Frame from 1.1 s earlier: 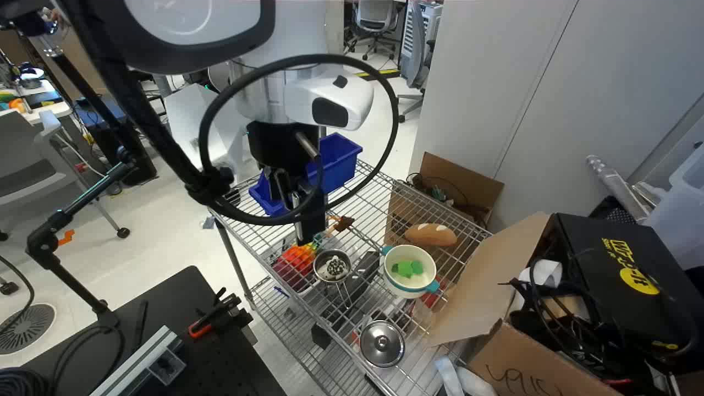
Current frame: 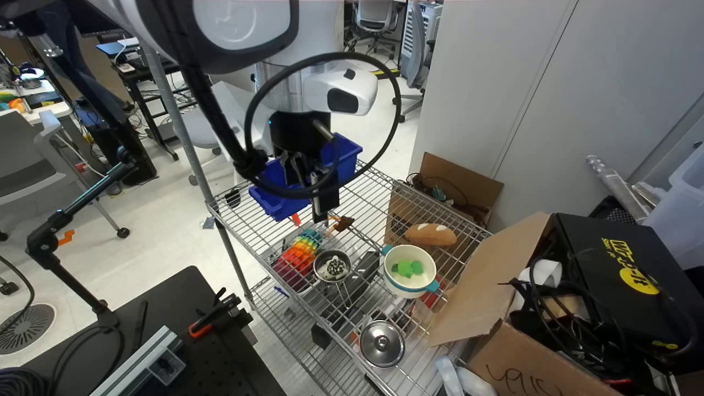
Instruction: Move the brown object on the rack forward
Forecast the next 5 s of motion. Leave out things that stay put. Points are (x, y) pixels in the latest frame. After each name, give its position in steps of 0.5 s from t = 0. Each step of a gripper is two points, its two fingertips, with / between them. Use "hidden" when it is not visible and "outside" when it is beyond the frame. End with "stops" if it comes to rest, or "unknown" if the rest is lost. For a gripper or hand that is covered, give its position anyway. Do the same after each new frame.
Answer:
small brown plush toy: (342, 223) (342, 223) (342, 223) (342, 223) (342, 223) (340, 220) (331, 222) (300, 244) (279, 260) stops
gripper: (321, 219)/(296, 185) (350, 204)/(328, 181) (357, 227)/(338, 208) (359, 229)/(341, 212) (350, 232)/(340, 222) (346, 224)/(344, 222) (340, 224)/(338, 222) (308, 239)/(305, 237) (286, 267)/(283, 265) (293, 264)/(281, 257) (295, 266)/(271, 253)

